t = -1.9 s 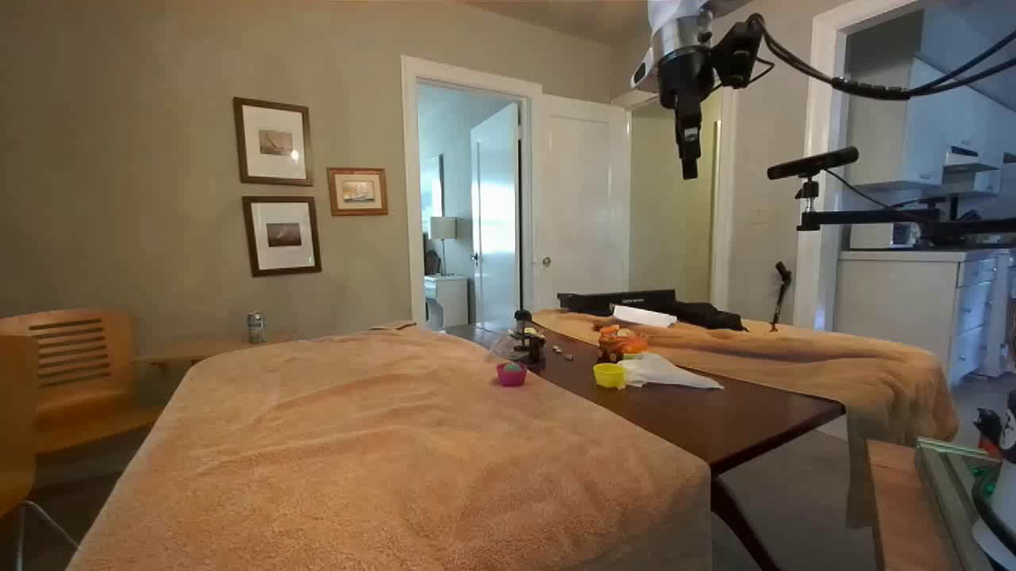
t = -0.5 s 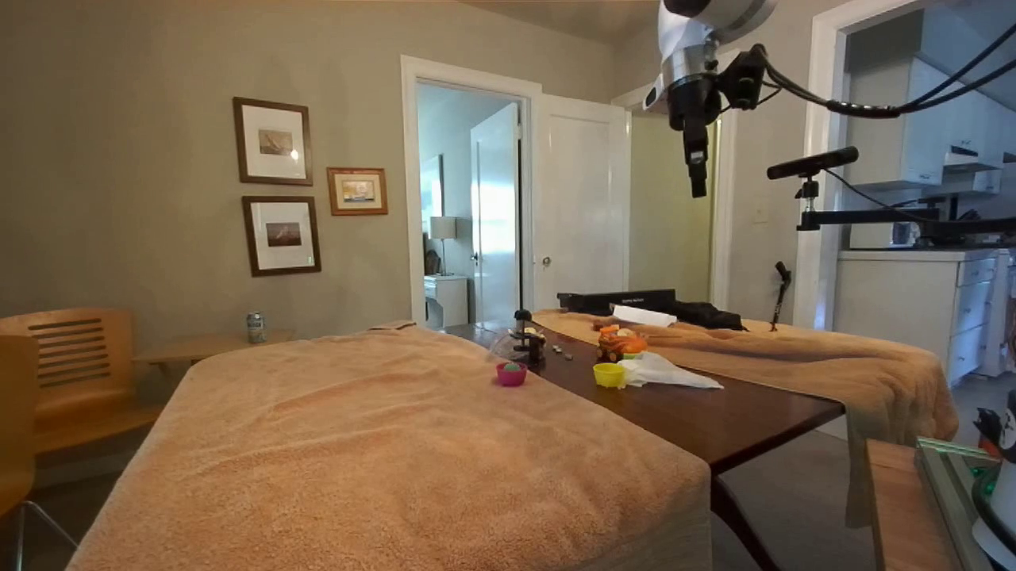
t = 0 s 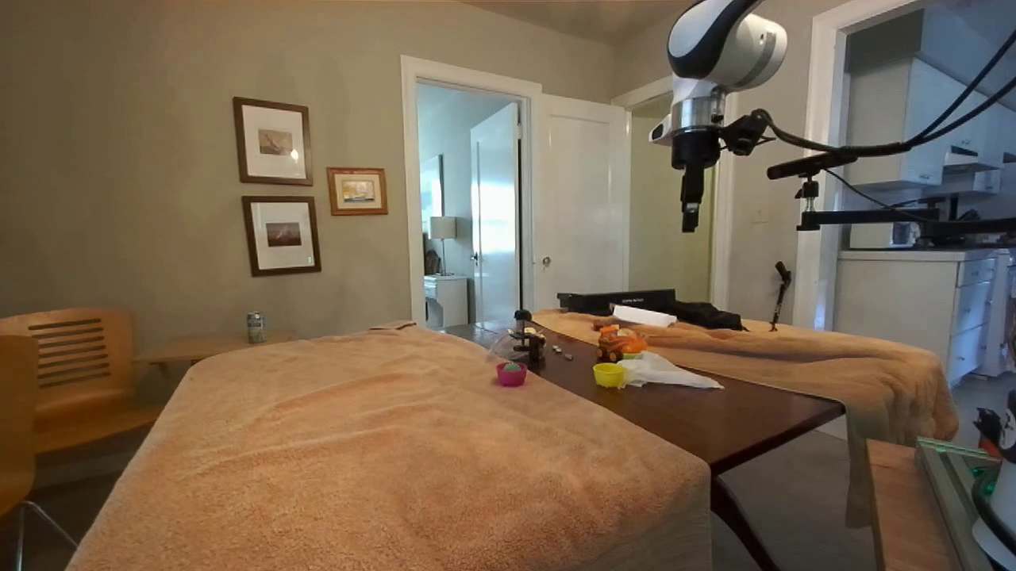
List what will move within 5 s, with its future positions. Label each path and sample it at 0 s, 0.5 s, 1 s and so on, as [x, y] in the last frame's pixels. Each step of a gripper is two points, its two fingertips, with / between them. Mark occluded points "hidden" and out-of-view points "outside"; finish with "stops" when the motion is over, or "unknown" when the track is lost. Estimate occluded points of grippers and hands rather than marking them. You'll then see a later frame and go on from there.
gripper: [689, 232]/[691, 228] [663, 260]/[664, 262] [655, 275]/[659, 277] [655, 275]/[658, 276] [628, 311]/[635, 322] [609, 345]/[616, 360] [613, 350]/[620, 365] [608, 351]/[616, 366] [606, 356]/[616, 371] [610, 360]/[621, 376] [610, 364]/[619, 377]

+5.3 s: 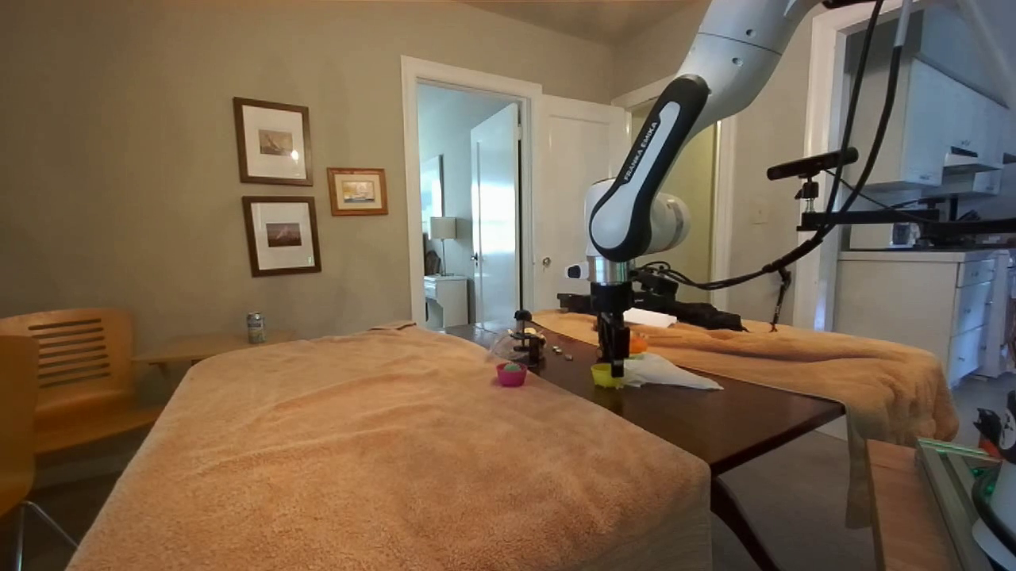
yellow silicone cup: [606, 374] [610, 369] [614, 356] [623, 339] [632, 324] [626, 323] [615, 329] [607, 335] [600, 340] [594, 344] [588, 349]
gripper: [609, 365]/[617, 375] [612, 361]/[620, 372] [613, 340]/[624, 355] [621, 327]/[635, 343] [627, 306]/[646, 320] [617, 303]/[638, 315] [606, 306]/[628, 317] [599, 311]/[621, 322] [586, 322]/[608, 334] [580, 332]/[602, 343] [577, 333]/[599, 344]

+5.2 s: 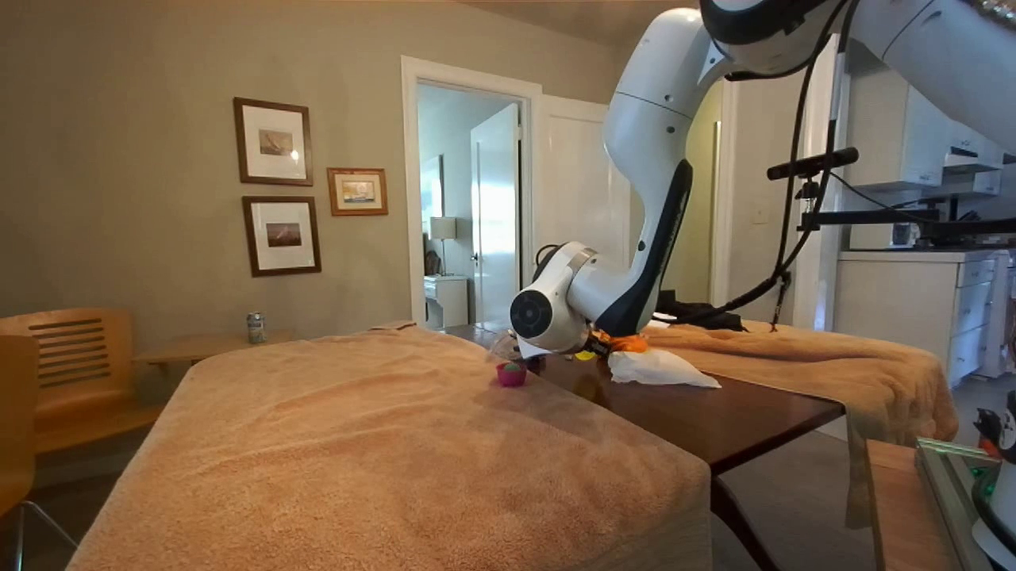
gripper: [575, 336]/[597, 347] [571, 345]/[593, 357] [570, 343]/[592, 355] [560, 338]/[584, 347] [561, 344]/[584, 352] [561, 344]/[585, 353] [554, 342]/[590, 355] [551, 344]/[589, 358] [543, 317]/[576, 338] [574, 310]/[601, 334] [605, 327]/[624, 350]

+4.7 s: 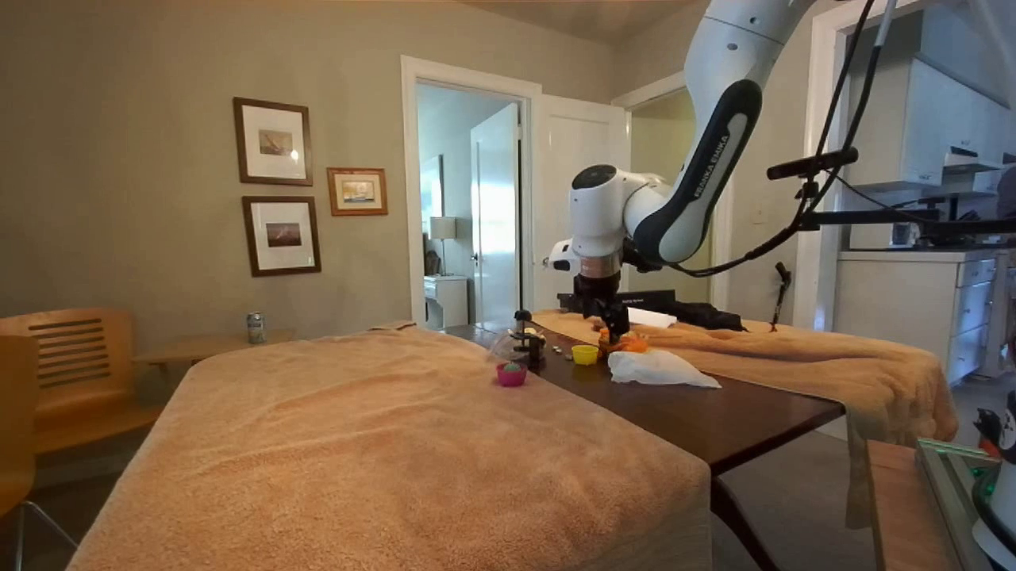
gripper: [586, 316]/[611, 340] [607, 332]/[623, 354] [605, 334]/[619, 354] [606, 335]/[621, 355] [598, 335]/[615, 351] [605, 340]/[622, 353] [595, 343]/[612, 356] [593, 345]/[608, 353] [600, 343]/[616, 346] stops

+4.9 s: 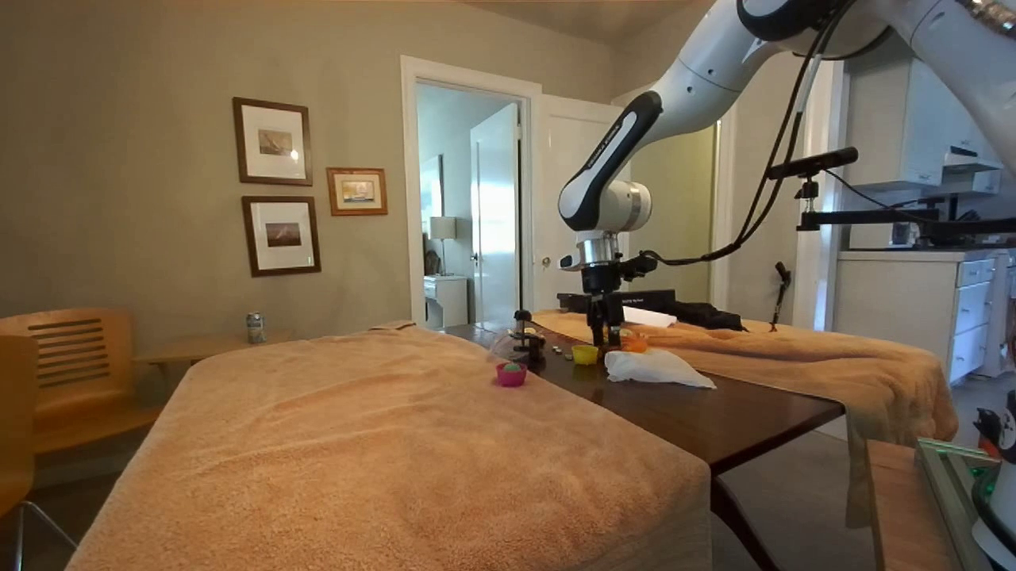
gripper: [601, 346]/[616, 346] [607, 346]/[620, 340] [597, 351]/[609, 347] [586, 343]/[599, 338] [595, 347]/[607, 341] [593, 347]/[605, 341] [593, 353]/[605, 347] [586, 355]/[599, 350] [580, 362]/[593, 357] [573, 369]/[588, 365] [572, 358]/[588, 354]

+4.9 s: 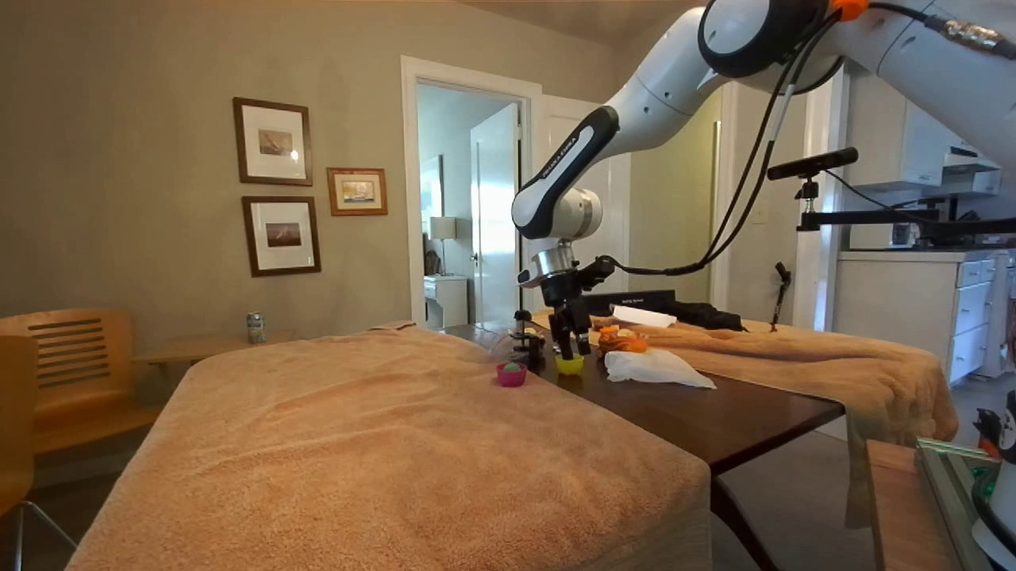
gripper: [571, 359]/[587, 355] [581, 358]/[596, 351] [585, 357]/[599, 350] [592, 354]/[605, 347] [591, 351]/[601, 342] [586, 356]/[594, 348] [579, 357]/[587, 349] [581, 360]/[589, 353] [585, 368]/[593, 360] [588, 376]/[597, 370] [589, 357]/[601, 352]

